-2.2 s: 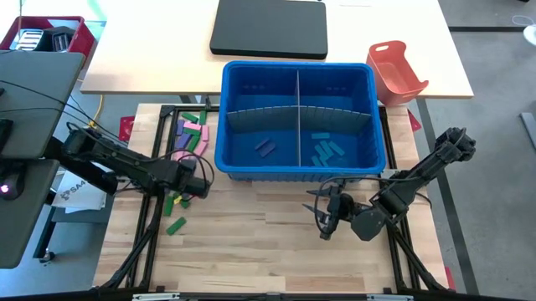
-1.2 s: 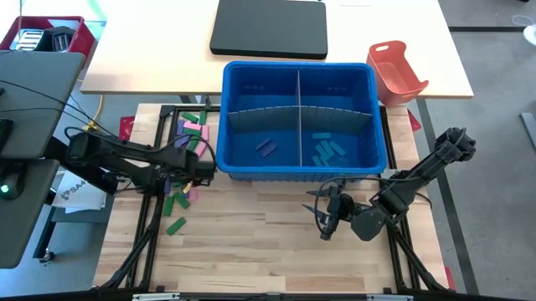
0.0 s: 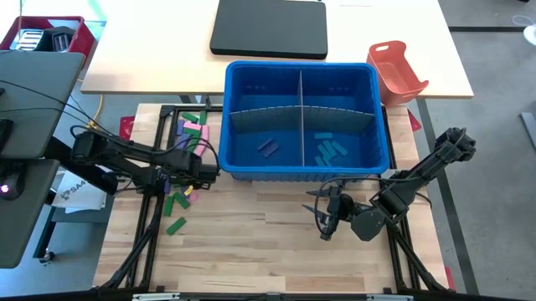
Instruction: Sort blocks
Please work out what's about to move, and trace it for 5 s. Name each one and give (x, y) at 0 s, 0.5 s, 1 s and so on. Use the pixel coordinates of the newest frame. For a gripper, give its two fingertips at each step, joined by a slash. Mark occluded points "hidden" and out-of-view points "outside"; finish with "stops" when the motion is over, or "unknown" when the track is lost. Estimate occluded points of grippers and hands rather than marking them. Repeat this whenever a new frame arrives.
purple block: (185, 191) (185, 191) (185, 191) hidden hidden hidden hidden hidden hidden (260, 157) (259, 159)
robot's left gripper: (181, 180)/(191, 182) (181, 184)/(191, 186) (185, 184)/(189, 185) (186, 174)/(191, 175) (208, 146)/(211, 147) (260, 126)/(263, 129) (266, 134)/(269, 137) (263, 131)/(267, 134) (266, 143)/(270, 146) (263, 152)/(267, 154) (263, 145)/(272, 152)

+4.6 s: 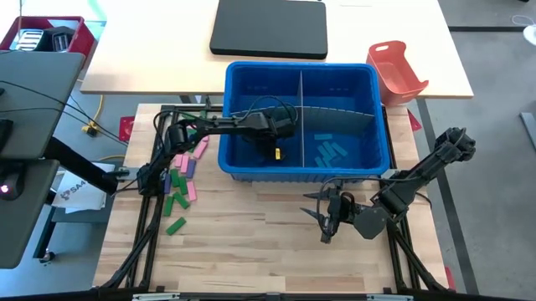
pink block: (192, 191) (192, 191) (192, 191) (192, 191) (192, 191) (192, 191) (192, 195) (193, 203) stops
robot's left gripper: (263, 152)/(268, 155) (264, 141)/(273, 149) (234, 139)/(244, 151) (200, 160)/(211, 168) (190, 173)/(201, 177) (192, 169)/(203, 171) (197, 183)/(207, 187) (195, 180)/(206, 183) (192, 181)/(201, 184) (188, 167)/(192, 169) (208, 129)/(212, 132)

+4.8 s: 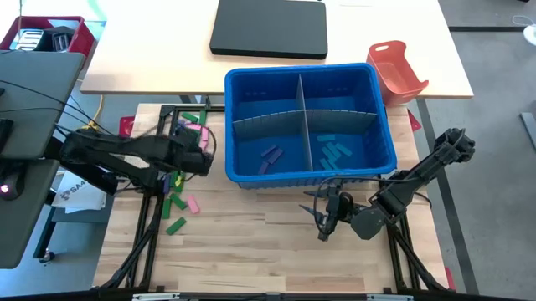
robot's left gripper: (192, 143)/(197, 145) (251, 123)/(255, 128) (270, 144)/(274, 148) (270, 155)/(274, 157) (267, 151)/(274, 157) (267, 138)/(276, 147) (225, 148)/(235, 160) (194, 174)/(204, 182) (182, 155)/(193, 160) (182, 140)/(192, 144) (181, 141)/(190, 145)

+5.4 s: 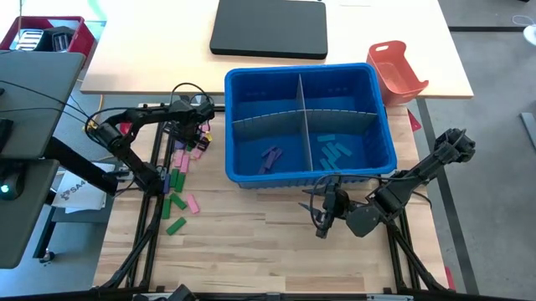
robot's left gripper: (183, 142)/(188, 144) (185, 142)/(186, 143) (189, 145)/(190, 145) (186, 143)/(191, 145) (186, 147)/(189, 149) (191, 124)/(194, 125) (235, 116)/(237, 118) (278, 140)/(280, 142) (277, 147)/(279, 148) (273, 157)/(275, 159) (273, 146)/(279, 153)

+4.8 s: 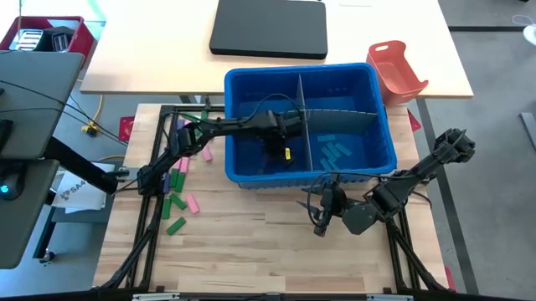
purple block: (262, 168) (262, 168) (262, 168) (262, 168) (262, 168) (263, 171) (265, 174) (267, 176) stops
robot's left gripper: (273, 153)/(278, 158) (265, 133)/(271, 141) (226, 148)/(233, 158) (187, 162)/(196, 167) (168, 181)/(173, 183) (170, 184)/(170, 184) (166, 183)/(166, 183) (177, 181)/(177, 181) (173, 179)/(173, 179) (169, 177)/(173, 182) (170, 183)/(175, 189)

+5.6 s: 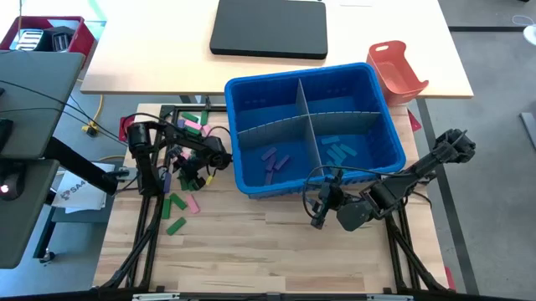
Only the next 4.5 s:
purple block: (167, 183) (167, 183) (167, 183) (167, 183) (166, 195) (167, 204) stops
green block: (178, 201) (178, 201) (178, 201) (178, 201) (178, 204) (178, 212) stops
green block: (166, 209) (166, 209) (166, 209) (166, 209) (164, 216) (163, 224) stops
green block: (183, 181) (183, 181) (177, 183) (174, 184) (175, 191) (182, 200) (187, 206) stops
robot's left gripper: (173, 172)/(176, 176) (168, 169)/(168, 169) (167, 166)/(167, 166) (168, 170)/(168, 170) (168, 183)/(168, 183) (171, 194)/(171, 194) (178, 198)/(178, 198) (176, 194)/(180, 200) (171, 198)/(177, 206) (172, 197)/(179, 203)

